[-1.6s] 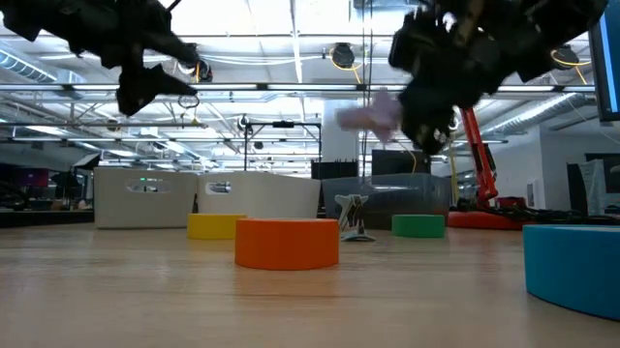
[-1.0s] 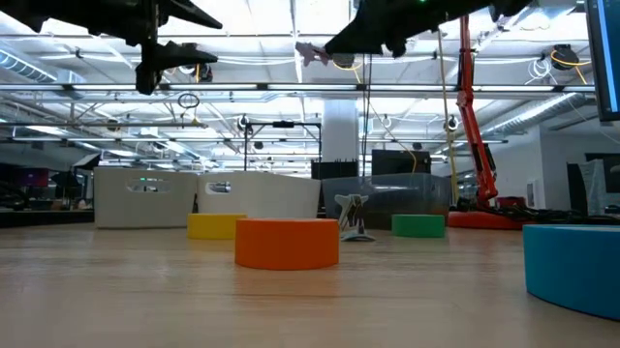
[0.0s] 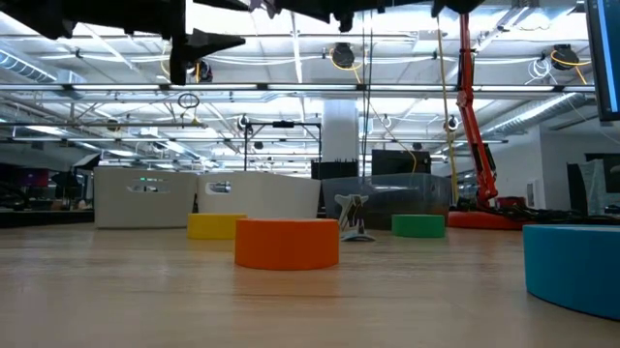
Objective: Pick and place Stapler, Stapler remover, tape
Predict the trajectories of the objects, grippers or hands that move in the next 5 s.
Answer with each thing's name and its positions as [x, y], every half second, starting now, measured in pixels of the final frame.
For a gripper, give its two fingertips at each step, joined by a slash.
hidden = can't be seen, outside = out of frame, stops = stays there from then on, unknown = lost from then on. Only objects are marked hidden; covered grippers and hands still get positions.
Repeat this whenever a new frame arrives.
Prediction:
robot's left gripper: [246, 36]/[249, 4] [249, 14]/outside [251, 8]/outside outside outside outside outside outside outside outside outside
robot's right gripper: outside [275, 4]/[275, 4] outside outside outside outside outside outside outside outside outside

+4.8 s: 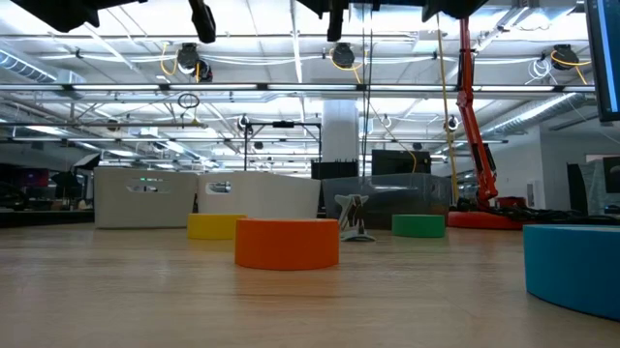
pink staple remover: hidden hidden hidden [214, 38] [174, 99] [150, 135] hidden hidden hidden hidden hidden
robot's left gripper: outside outside outside [205, 61]/[205, 61] [166, 129]/[166, 129] [152, 149]/[152, 149] [132, 191]/[132, 191] [129, 199]/[129, 199] [140, 200]/[140, 200] [135, 212]/[135, 212] [131, 211]/[139, 213]
robot's right gripper: outside outside outside outside/[275, 13] stops

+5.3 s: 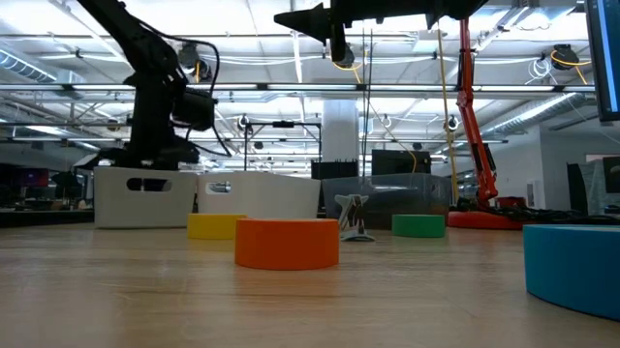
robot's left gripper: [132, 207]/[148, 208] [154, 157]/[170, 152] [216, 85]/[226, 70] [318, 62]/[323, 44] [355, 102]/[366, 89] [334, 144]/[336, 143] [333, 171]/[334, 173] [337, 189]/[338, 192] [340, 198]/[340, 202] [345, 196]/[346, 201] [345, 208]/[345, 213]
robot's right gripper: outside/[275, 17] outside/[276, 15] [335, 36]/[337, 54] [422, 47]/[417, 66] [445, 40]/[437, 61] [452, 31]/[441, 53] stops

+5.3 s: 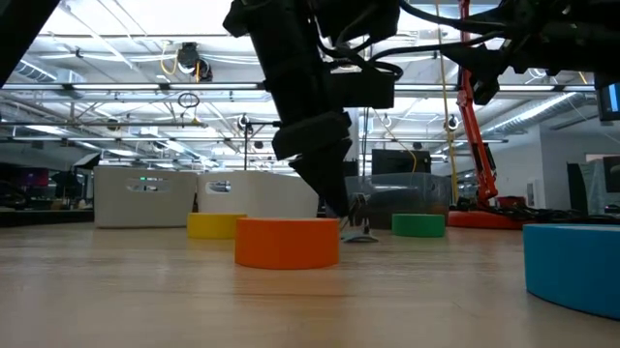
small white stapler: [356, 218] [361, 205] [311, 179] [247, 151] [196, 129] [185, 137] [153, 161] [139, 183] hidden hidden hidden
robot's left gripper: [345, 210]/[346, 215] [344, 210]/[345, 211] [295, 107]/[295, 107] [187, 100]/[187, 100] [177, 125]/[177, 125] [174, 128]/[174, 128] [125, 147]/[125, 147] [119, 175]/[119, 175] [122, 195]/[122, 195] [124, 202]/[125, 203] [123, 193]/[129, 195]

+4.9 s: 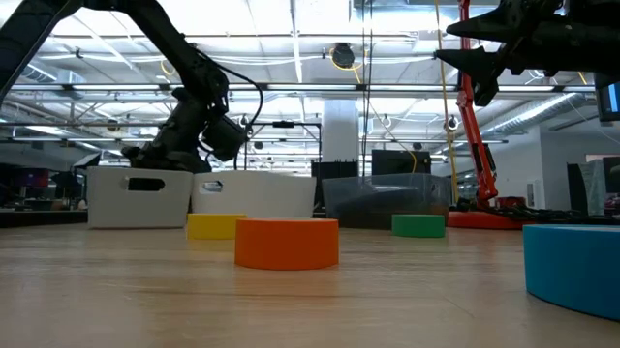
robot's left gripper: [124, 202]/[129, 203] [141, 132]/[148, 132] [202, 59]/[205, 52] [226, 101]/[227, 96] [226, 171]/[224, 173] [207, 188]/[204, 190] [226, 185]/[226, 187] [225, 189]/[227, 189] [241, 185]/[246, 185] [245, 185]/[251, 183] [237, 187]/[250, 182]

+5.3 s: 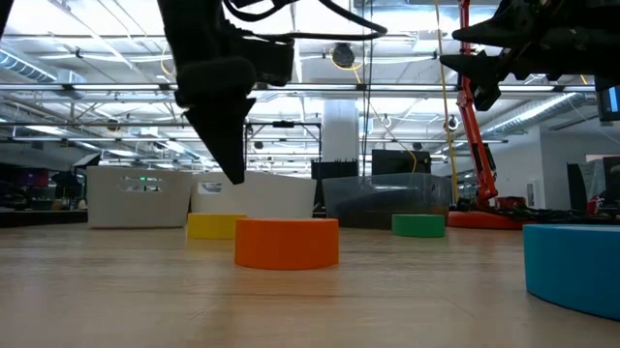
yellow tape roll: [217, 226] [217, 226] [211, 226] [220, 166] [237, 65] [242, 93] [259, 152] hidden hidden hidden hidden
robot's left gripper: [235, 179]/[241, 185] [209, 212]/[214, 219] [207, 241]/[214, 248] [209, 236]/[211, 236] [253, 68]/[256, 65] [255, 96]/[257, 95] [272, 154]/[275, 153] [281, 186]/[283, 185] [281, 195]/[284, 195] [280, 205]/[282, 205] [277, 205]/[285, 205]
robot's right gripper: [452, 38]/[441, 60] [452, 38]/[441, 61] [452, 38]/[441, 61] [451, 39]/[441, 61] [451, 41]/[441, 64] [451, 40]/[441, 63] [443, 48]/[437, 70] [441, 53]/[436, 74] stops

